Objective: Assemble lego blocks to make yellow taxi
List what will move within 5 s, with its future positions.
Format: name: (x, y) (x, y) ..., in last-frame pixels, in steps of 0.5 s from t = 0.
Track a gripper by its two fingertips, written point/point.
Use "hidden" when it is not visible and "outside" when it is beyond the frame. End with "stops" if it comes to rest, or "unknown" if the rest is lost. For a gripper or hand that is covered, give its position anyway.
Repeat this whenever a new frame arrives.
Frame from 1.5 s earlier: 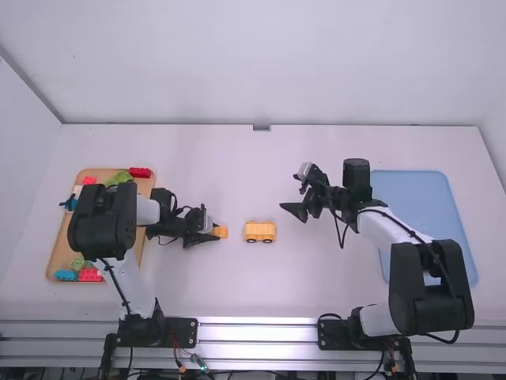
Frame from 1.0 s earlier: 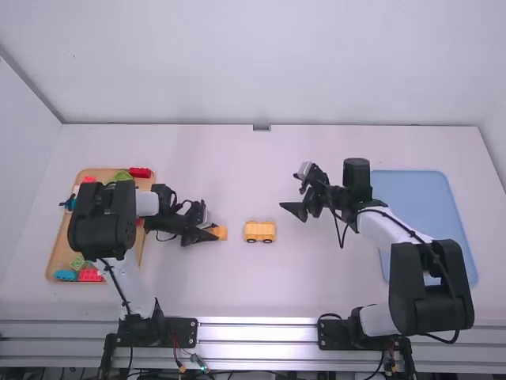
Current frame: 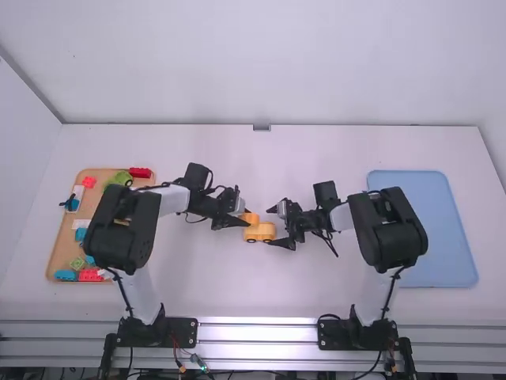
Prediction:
yellow lego roof block: (249, 218) (251, 221) (254, 224) (255, 226) (254, 226) (254, 226) (253, 226) (254, 227) stops
robot's left gripper: (250, 215)/(249, 223) (253, 219)/(253, 227) (253, 220)/(253, 227) (259, 223)/(259, 230) (259, 222)/(259, 230) (260, 221)/(260, 229) (258, 222)/(258, 230) (257, 224)/(257, 232) (258, 224)/(258, 232) (259, 226)/(259, 234) (263, 226)/(263, 234)
robot's right gripper: (268, 242)/(267, 212) (261, 242)/(262, 214) (260, 242)/(262, 214) (259, 246)/(261, 222) (259, 244)/(261, 221) stops

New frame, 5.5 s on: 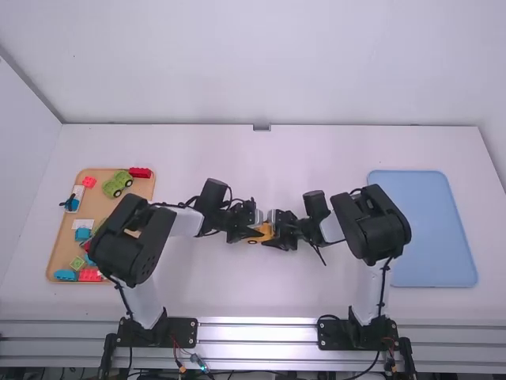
yellow lego car base with wheels: (261, 234) (258, 235) (257, 235) (264, 220) (340, 203) (414, 209) (411, 221) (408, 225) hidden hidden hidden
yellow lego roof block: (259, 229) (256, 230) (255, 230) (263, 214) (340, 198) (415, 205) (415, 219) (414, 224) hidden hidden hidden
robot's left gripper: (263, 226)/(263, 234) (263, 227)/(263, 237) (254, 219)/(255, 236) (204, 178)/(216, 205) (192, 161)/(208, 182) (166, 162)/(191, 164) (167, 166)/(193, 167) (183, 161)/(212, 170) (166, 138)/(199, 149) (151, 167)/(176, 169) (156, 201)/(168, 202)
robot's right gripper: (261, 241)/(262, 224) (259, 242)/(260, 225) (259, 242)/(260, 226) (257, 235)/(259, 219) (334, 186)/(349, 177) (410, 213)/(429, 218) (392, 223)/(423, 232) (380, 196)/(416, 200) (351, 174)/(389, 170) (361, 180)/(389, 180) (363, 206)/(375, 206)

